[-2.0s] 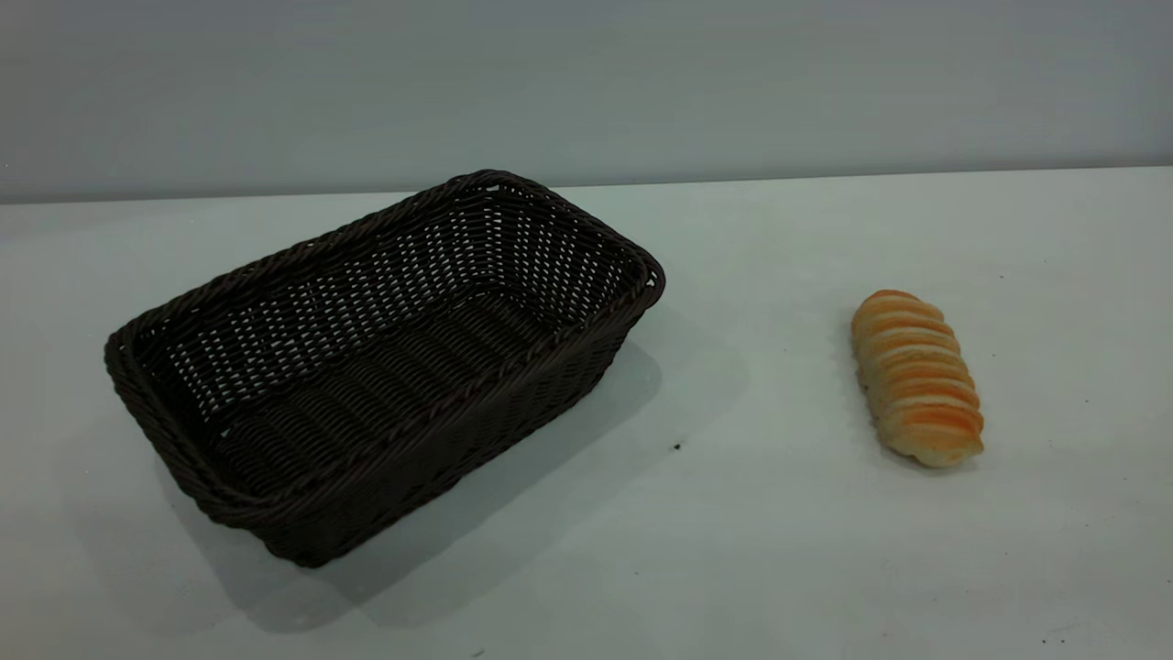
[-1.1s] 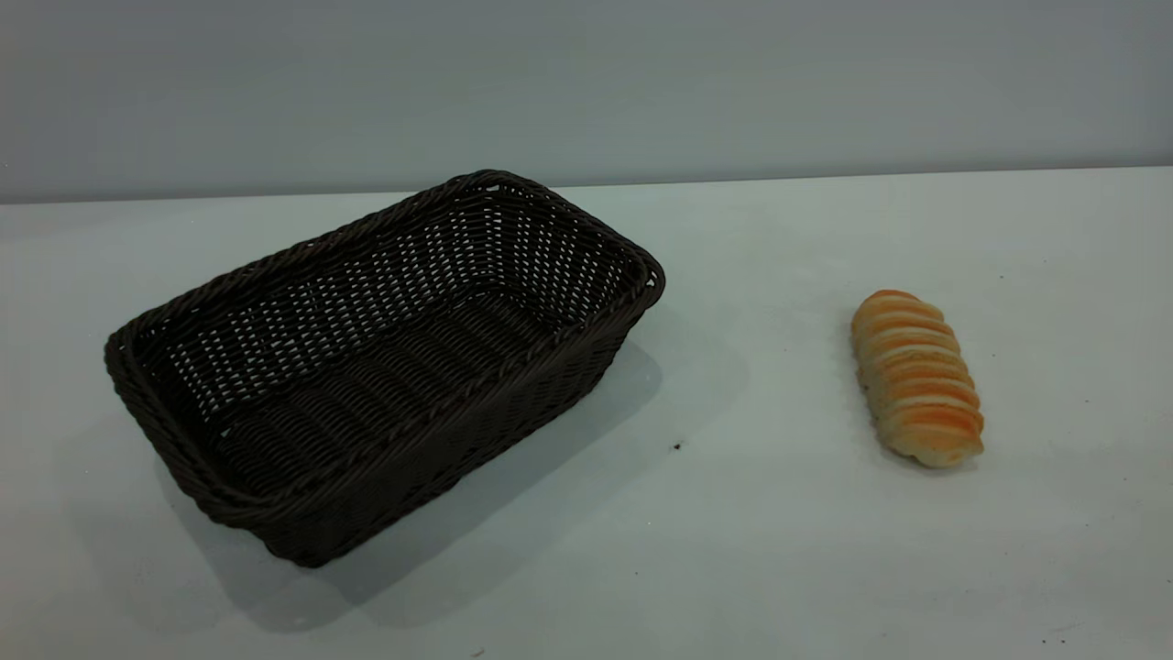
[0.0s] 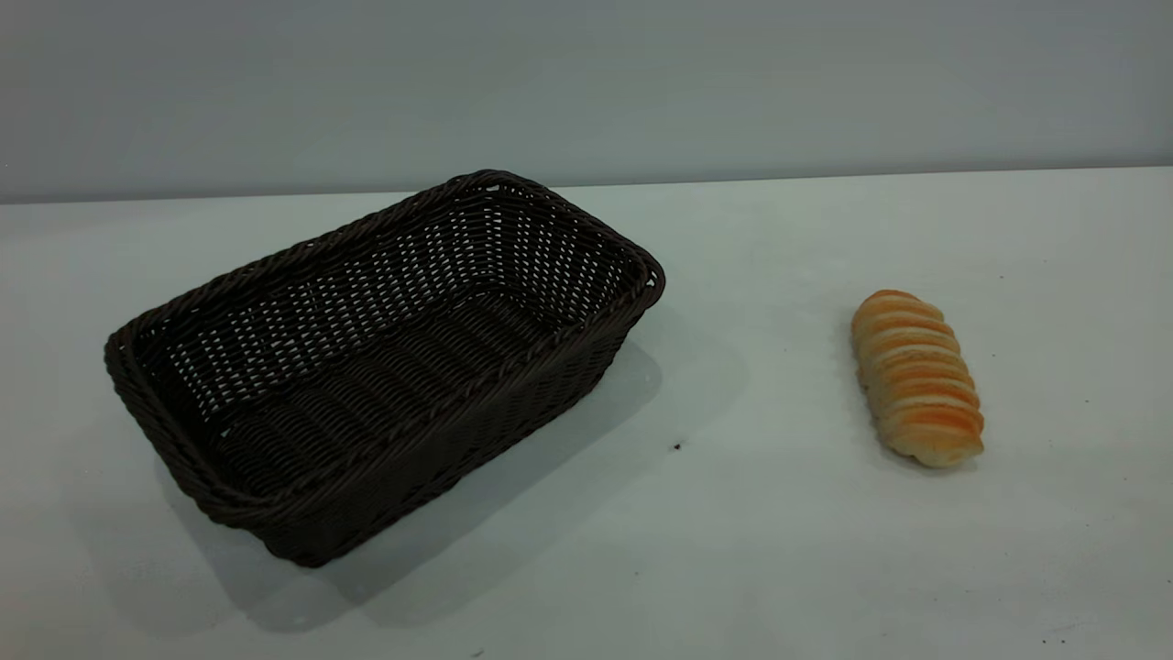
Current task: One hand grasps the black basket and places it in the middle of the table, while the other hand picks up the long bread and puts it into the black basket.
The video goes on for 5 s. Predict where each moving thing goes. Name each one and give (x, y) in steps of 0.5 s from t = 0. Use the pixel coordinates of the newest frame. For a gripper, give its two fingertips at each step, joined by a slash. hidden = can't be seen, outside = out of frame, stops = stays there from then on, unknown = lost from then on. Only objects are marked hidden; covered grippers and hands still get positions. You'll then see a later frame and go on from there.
black wicker basket: (385, 367) (385, 367) (385, 367) (385, 367) (385, 367) (380, 373) (375, 379) (370, 385) (417, 386) (479, 325) (523, 360)
robot's left gripper: outside outside outside (35, 308)/(135, 250) (66, 413)/(165, 363) (99, 443)/(192, 392) (124, 493)/(211, 445) (163, 498)/(191, 482) (214, 449)/(234, 441) (266, 360)/(285, 354) (328, 407)/(345, 400)

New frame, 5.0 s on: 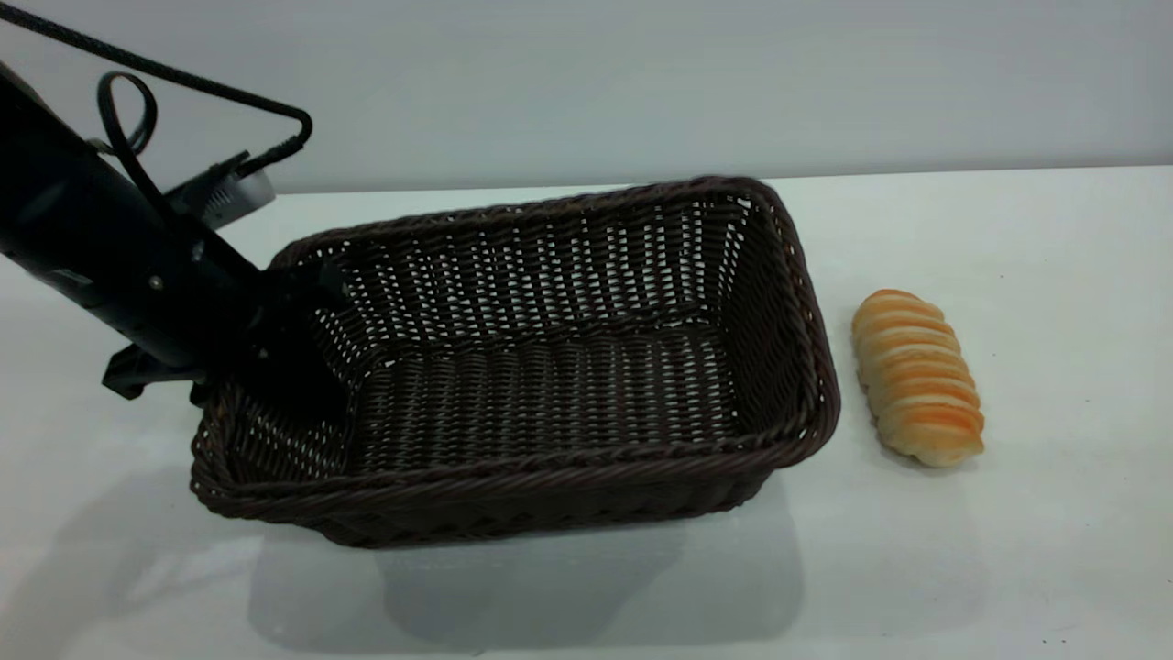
black wicker basket: (526, 367) (519, 368) (504, 381) (509, 404) stops
robot's left gripper: (328, 411)/(345, 404) (327, 408)/(344, 401) (308, 417)/(325, 411) (288, 435)/(358, 409) (266, 411)/(343, 384) (133, 291)/(225, 275) outside outside stops
robot's right gripper: outside outside outside outside outside outside outside (1023, 184)/(1088, 194) (977, 277)/(1037, 277) (959, 336)/(1015, 331) (931, 394)/(984, 394)

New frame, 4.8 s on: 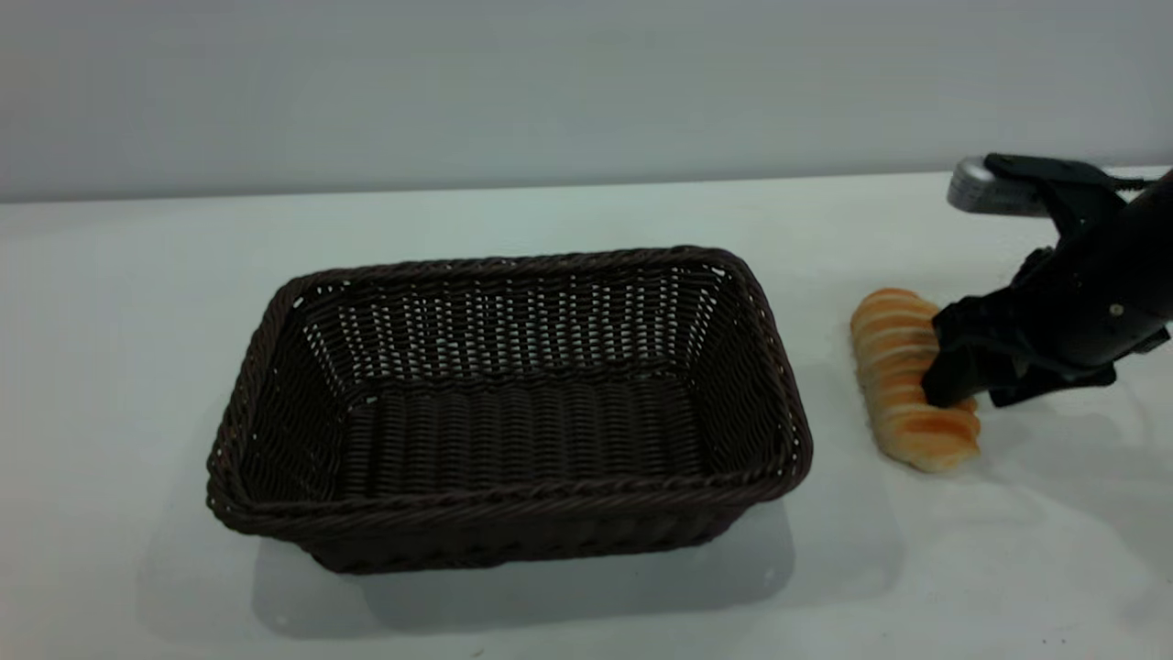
long ridged bread: (915, 379) (869, 372) (927, 218) (690, 247) (515, 297) (536, 413) (613, 407) (627, 403) stops
robot's right gripper: (937, 395)/(991, 394) (906, 378)/(916, 379) (964, 210)/(967, 210) (719, 109)/(722, 109) (557, 307)/(560, 306) (557, 361)/(574, 353) (558, 178)/(602, 156) (1050, 29)/outside outside outside outside

